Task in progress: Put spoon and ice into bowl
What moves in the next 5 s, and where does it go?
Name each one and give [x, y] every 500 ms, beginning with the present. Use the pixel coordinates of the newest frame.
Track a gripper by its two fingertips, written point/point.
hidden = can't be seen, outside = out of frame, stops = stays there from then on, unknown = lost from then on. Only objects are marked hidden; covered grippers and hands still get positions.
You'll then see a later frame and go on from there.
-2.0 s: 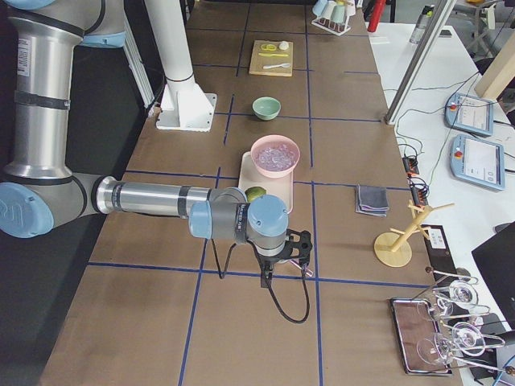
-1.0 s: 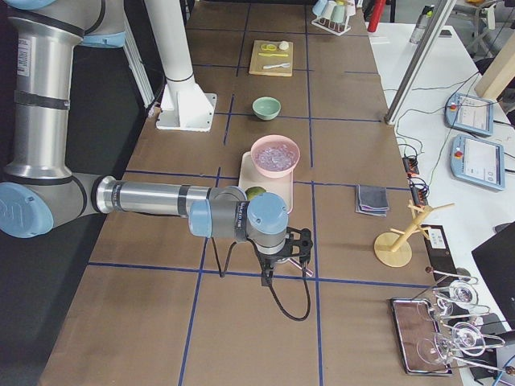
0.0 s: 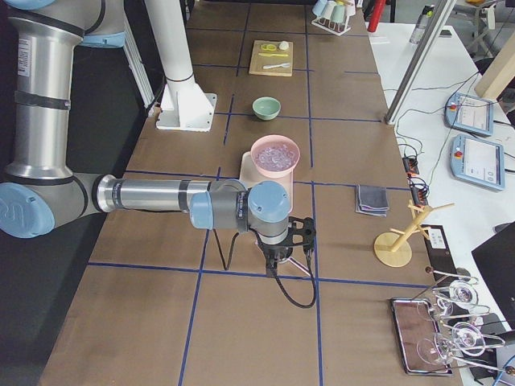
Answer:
robot's left gripper: outside outside [292, 8]/[291, 15] [283, 26]/[286, 34] [277, 46]/[281, 55] [277, 54]/[280, 64] [277, 60]/[280, 69] [276, 61]/[279, 69] [277, 63]/[279, 68] [277, 65]/[278, 66] [273, 60]/[274, 61]
robot's right gripper: [275, 241]/[274, 271] [278, 236]/[278, 264] [280, 233]/[280, 262] [279, 228]/[279, 257] stops

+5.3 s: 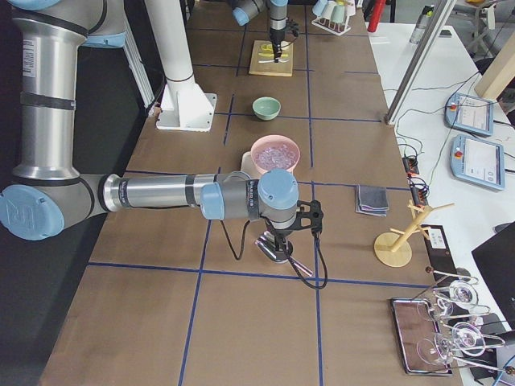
white spoon: [274, 61] [270, 75] [267, 89] [264, 101] hidden hidden hidden hidden hidden hidden hidden
robot's left gripper: [274, 61]/[275, 63] [268, 79]/[269, 81] [264, 98]/[264, 99] [265, 102]/[265, 104] [264, 91]/[264, 101] [272, 75]/[271, 86] [279, 52]/[277, 63] [284, 37]/[281, 48] [287, 24]/[284, 34] [289, 19]/[285, 29] [289, 18]/[285, 28]
robot's right gripper: [281, 223]/[282, 252] [286, 212]/[285, 239] [289, 190]/[287, 216] [289, 179]/[287, 205] [293, 166]/[291, 190] [294, 141]/[292, 163] [287, 127]/[287, 145] [280, 133]/[281, 150] [277, 142]/[281, 158] [274, 150]/[277, 163] [273, 154]/[276, 164]

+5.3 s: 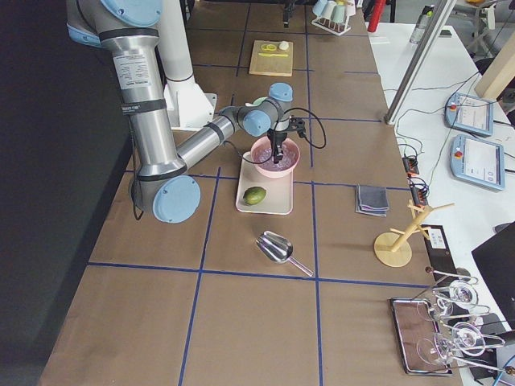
clear ice cube: [276, 161] [273, 144] [270, 127] [267, 110] stops
robot's left gripper: [289, 18]/[285, 28] [289, 17]/[285, 26] [290, 6]/[286, 15] outside/[286, 1] outside outside/[277, 0] outside/[277, 1] outside/[277, 2] outside stops
robot's right gripper: [274, 155]/[276, 163] [275, 152]/[276, 156] [277, 131]/[278, 135] [268, 106]/[268, 110] [264, 99]/[264, 103] [267, 94]/[267, 98] [268, 88]/[268, 99] [276, 89]/[277, 103] [288, 104]/[291, 120] [300, 145]/[307, 163] [299, 209]/[308, 233]

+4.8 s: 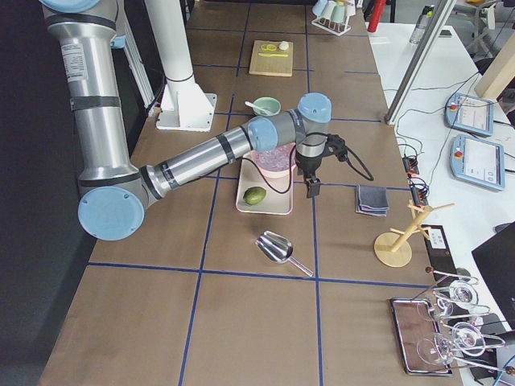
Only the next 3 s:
robot's right gripper: [300, 176]/[309, 197] [294, 238]/[301, 266] [287, 252]/[292, 282] [287, 257]/[291, 287] stops

